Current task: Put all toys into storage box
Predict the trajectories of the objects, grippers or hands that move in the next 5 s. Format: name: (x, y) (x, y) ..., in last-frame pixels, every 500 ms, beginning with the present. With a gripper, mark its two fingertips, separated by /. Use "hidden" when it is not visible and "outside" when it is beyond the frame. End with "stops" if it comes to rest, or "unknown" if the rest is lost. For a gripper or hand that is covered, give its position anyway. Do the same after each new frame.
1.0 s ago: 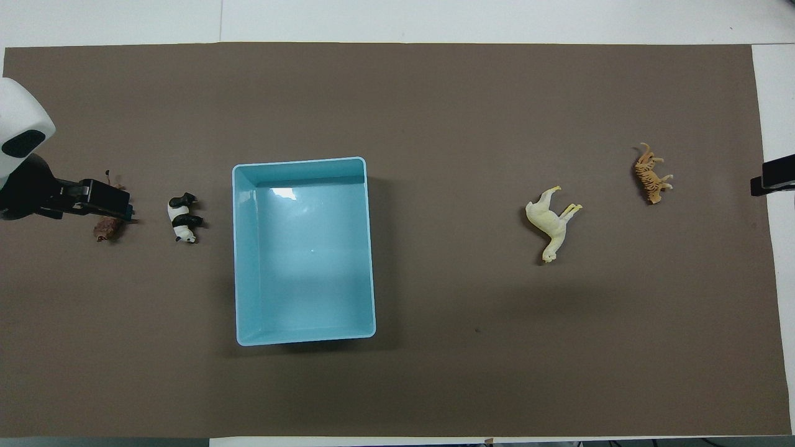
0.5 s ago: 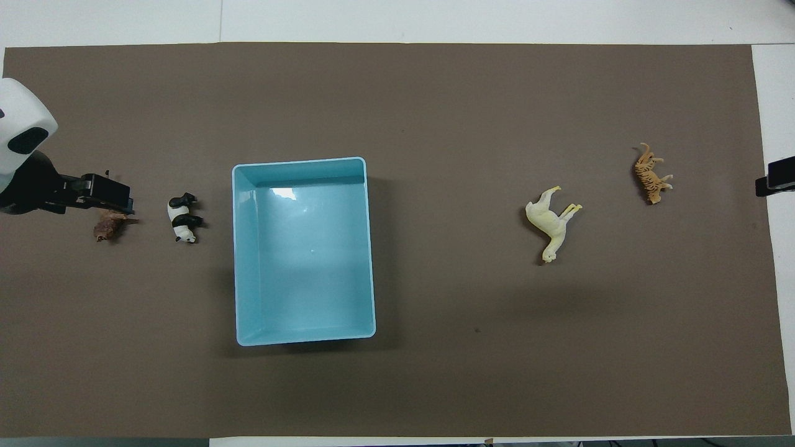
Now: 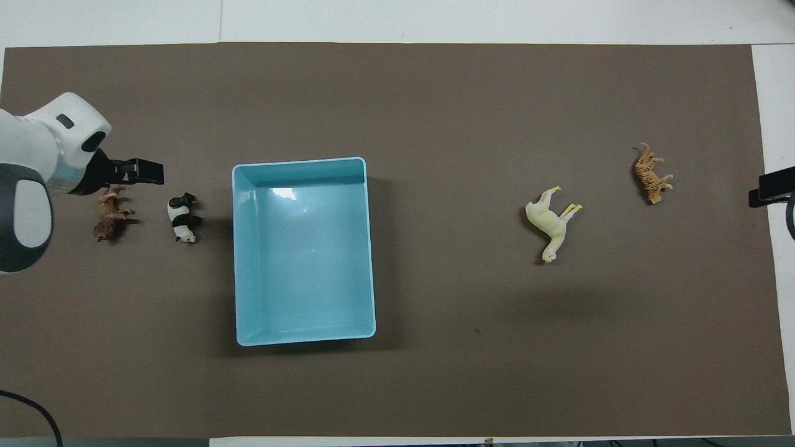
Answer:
black and white toy panda: (183, 219) (183, 219) (183, 219) (173, 213) (147, 197) (244, 214) (269, 236) (270, 237) hidden hidden (270, 237)
orange toy tiger: (651, 175) (651, 175) (651, 175) (650, 175) (649, 174) (648, 174) (640, 148) hidden hidden hidden hidden
robot's left gripper: (156, 176)/(105, 179) (180, 191)/(135, 201) (195, 194)/(155, 207) (188, 196)/(166, 203) (160, 174)/(136, 182) (249, 178)/(225, 190) (255, 192)/(209, 214) (114, 177)/(61, 180) (104, 187)/(55, 193) (119, 204)/(75, 212) (116, 205)/(91, 210)
robot's right gripper: outside/(756, 198) (759, 197)/(704, 204) (703, 165)/(658, 182) (678, 161)/(637, 177) (658, 166)/(631, 177) (650, 170)/(634, 176) (642, 155)/(624, 161) (478, 178)/(457, 182) (345, 239)/(325, 242) (318, 251)/(285, 255) (396, 197)/(343, 195)

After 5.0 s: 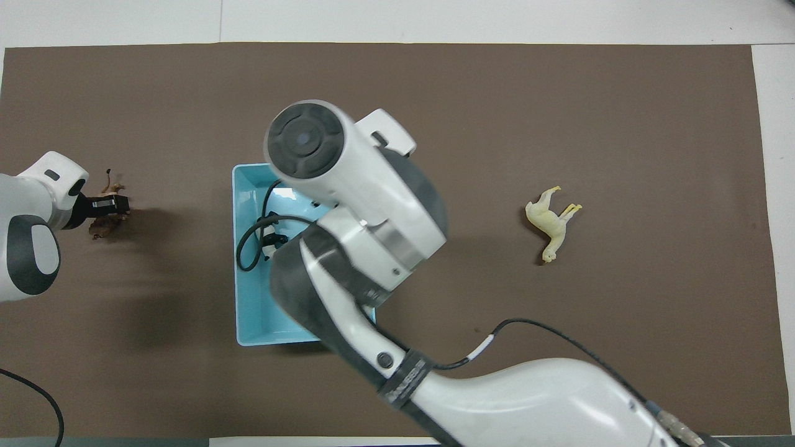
brown toy lion: (111, 211) (101, 198) (213, 198) (311, 231) (327, 240) (327, 240) hidden (327, 240) stops
cream toy horse: (550, 222) (550, 222) (550, 222) (550, 222) (548, 221) (532, 220) hidden hidden (323, 282) stops
robot's left gripper: (116, 205)/(91, 210) (105, 196)/(87, 199) (201, 180)/(181, 188) (272, 196)/(231, 216) (154, 199)/(93, 216) (121, 203)/(53, 210) (122, 213)/(54, 219) (121, 213)/(53, 217) (121, 209)/(53, 213) (118, 199)/(51, 200) (111, 177)/(43, 178)
robot's right gripper: (398, 195)/(345, 193) (551, 141)/(500, 154) (554, 190)/(513, 210) (567, 194)/(528, 215) (550, 207)/(531, 218) (523, 203)/(501, 213) (385, 210)/(358, 217) (330, 242)/(292, 248) (412, 173)/(358, 173) (625, 86)/(565, 93) (789, 158)/(721, 160)

